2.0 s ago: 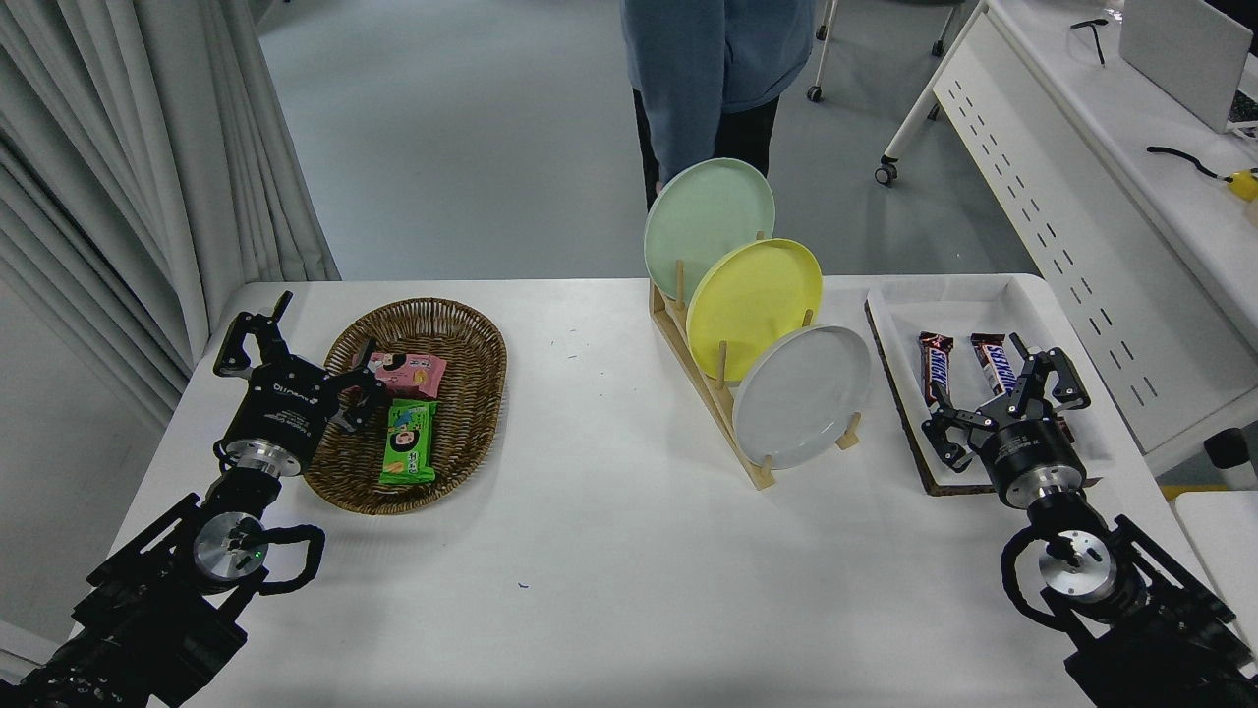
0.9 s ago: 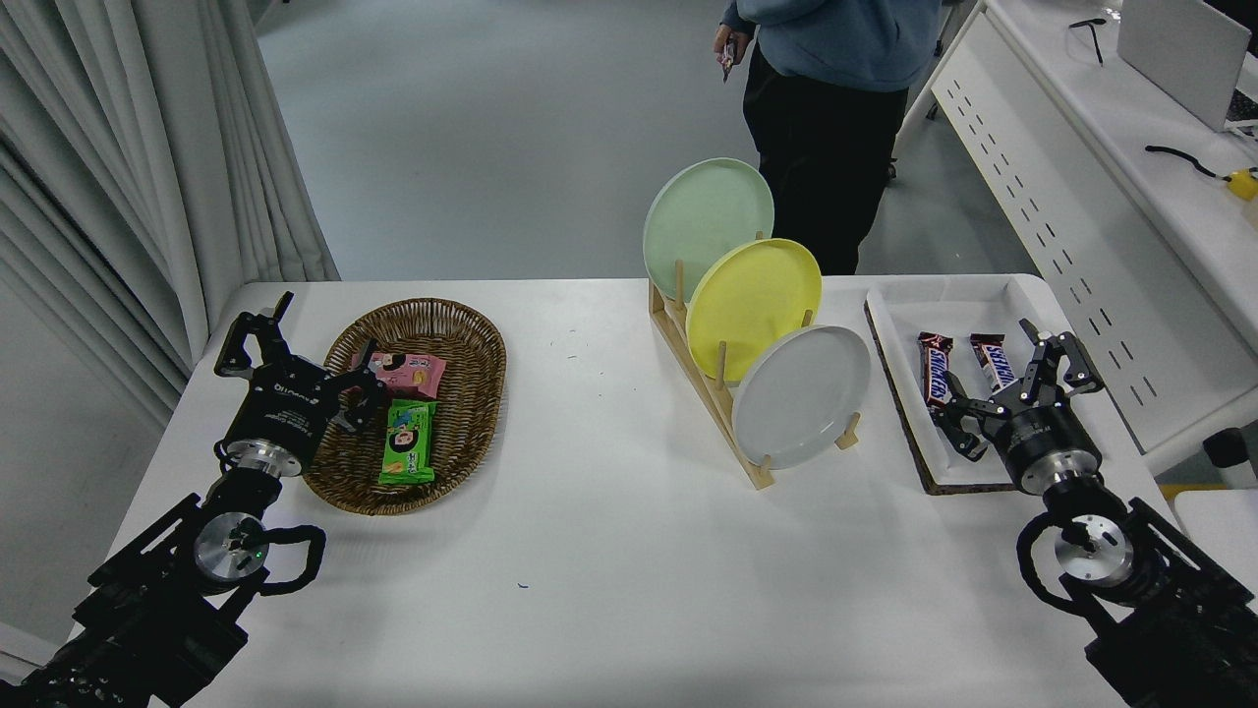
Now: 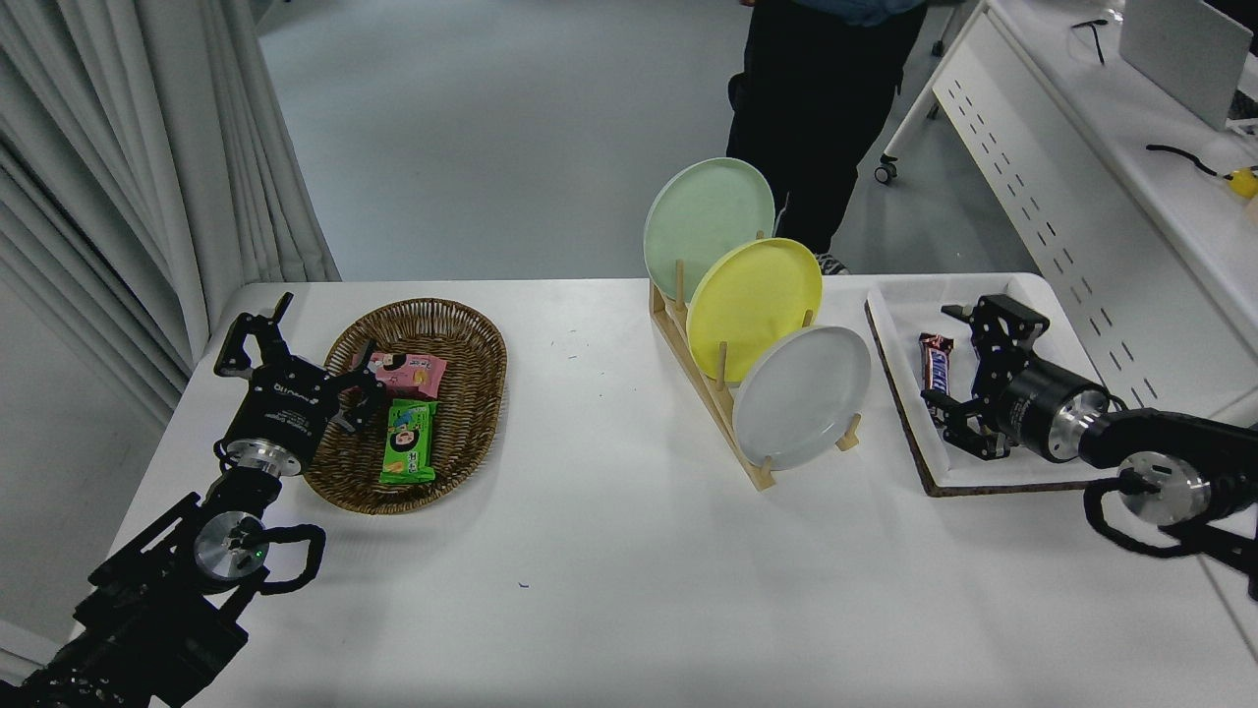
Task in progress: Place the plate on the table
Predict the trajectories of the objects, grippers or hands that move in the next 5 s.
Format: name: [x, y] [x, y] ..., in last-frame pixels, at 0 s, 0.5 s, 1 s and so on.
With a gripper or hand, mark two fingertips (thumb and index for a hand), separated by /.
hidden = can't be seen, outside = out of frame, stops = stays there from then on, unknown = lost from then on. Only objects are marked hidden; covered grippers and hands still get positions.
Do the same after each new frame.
right gripper: [928, 391]/[943, 309] [932, 389]/[936, 301] [878, 387]/[867, 298] [841, 379]/[818, 294] [827, 371]/[803, 288] [816, 361]/[804, 283] [803, 350]/[798, 293] [800, 348]/[796, 302] [797, 343]/[794, 303] [793, 342]/[791, 312] [791, 341]/[789, 320]
human hand on the left: outside outside outside outside outside outside [769, 37]/[769, 49] [741, 81]/[733, 88] outside outside outside

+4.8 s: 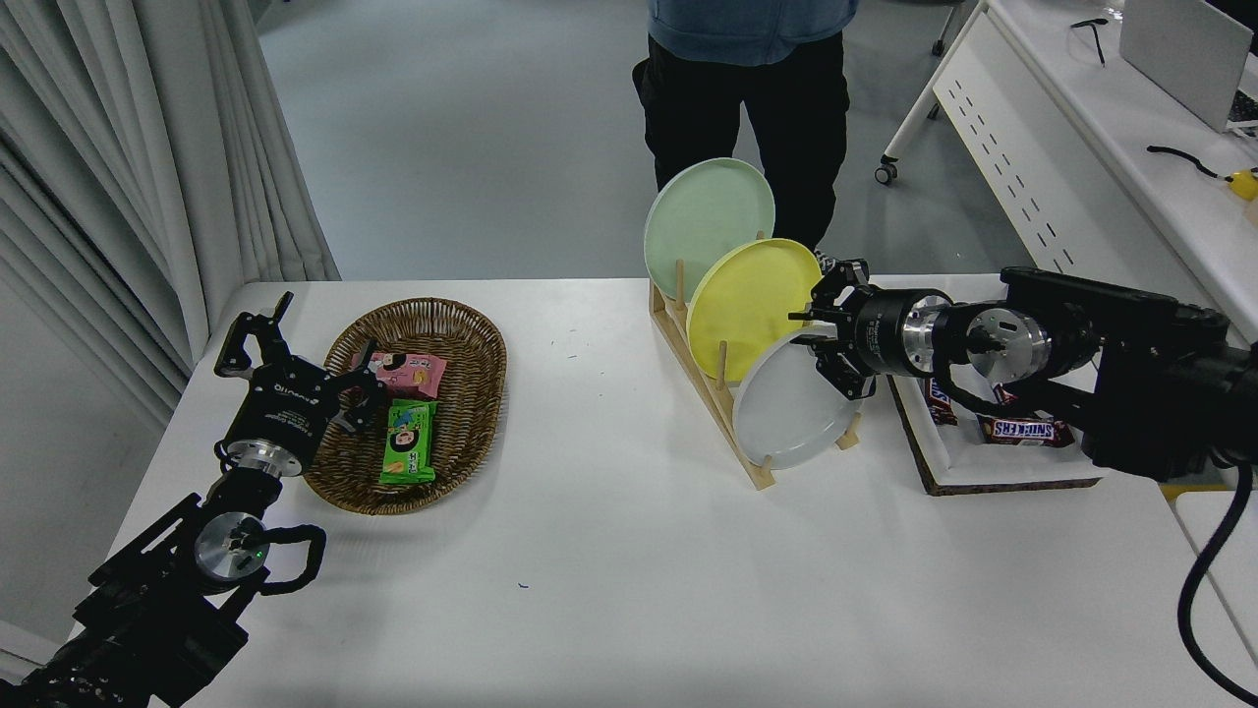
grey plate: [802, 397] [802, 397] [802, 397] [794, 399] [835, 322] [789, 198] [734, 208] [668, 286] [619, 388] [612, 504] [622, 570]
right gripper: [792, 342]/[790, 317] [790, 340]/[788, 324] [790, 340]/[788, 326] [796, 333]/[794, 323] [836, 248]/[834, 238] [808, 104]/[808, 92] [769, 118]/[775, 108] [718, 209]/[716, 199] [679, 323]/[672, 313] [672, 447]/[664, 437] [682, 516]/[674, 507]

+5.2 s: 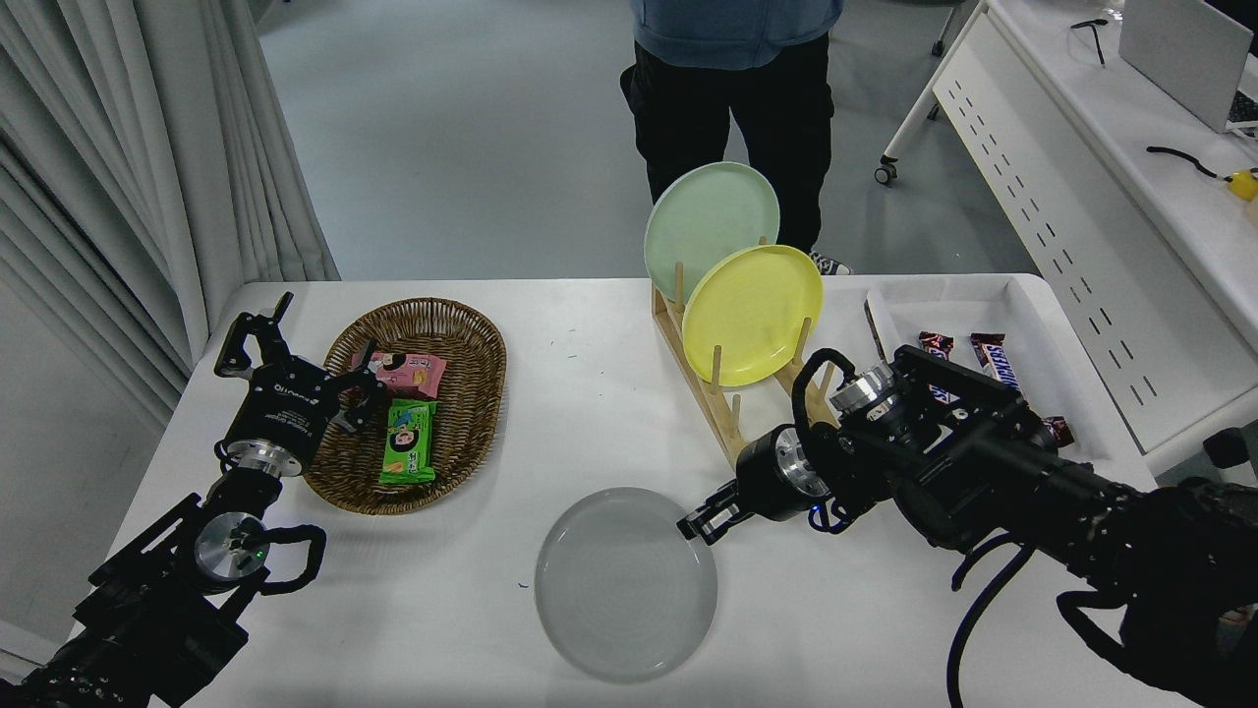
grey plate: [625, 584] [623, 602] [629, 604] [632, 601] [636, 600] [635, 612] stops
right gripper: [686, 533]/[678, 523] [686, 554]/[678, 545] [690, 557]/[682, 547] [695, 556]/[687, 544] [700, 553]/[692, 543] [697, 549]/[694, 532] [668, 503]/[694, 454] [642, 395]/[672, 312] [745, 144]/[802, 41] [942, 147]/[1039, 49] [982, 236]/[1076, 179]

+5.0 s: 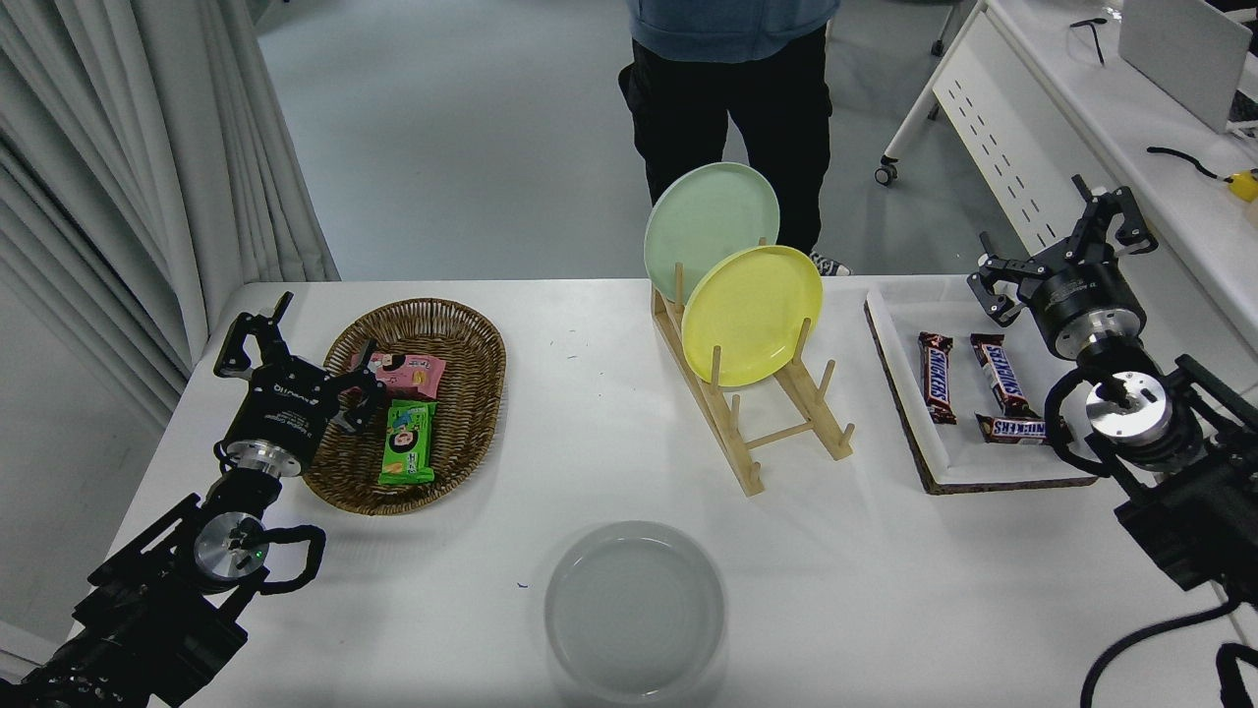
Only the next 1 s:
right gripper: [983, 234]/[1077, 177] [958, 304]/[1040, 253] [936, 320]/[1017, 269]

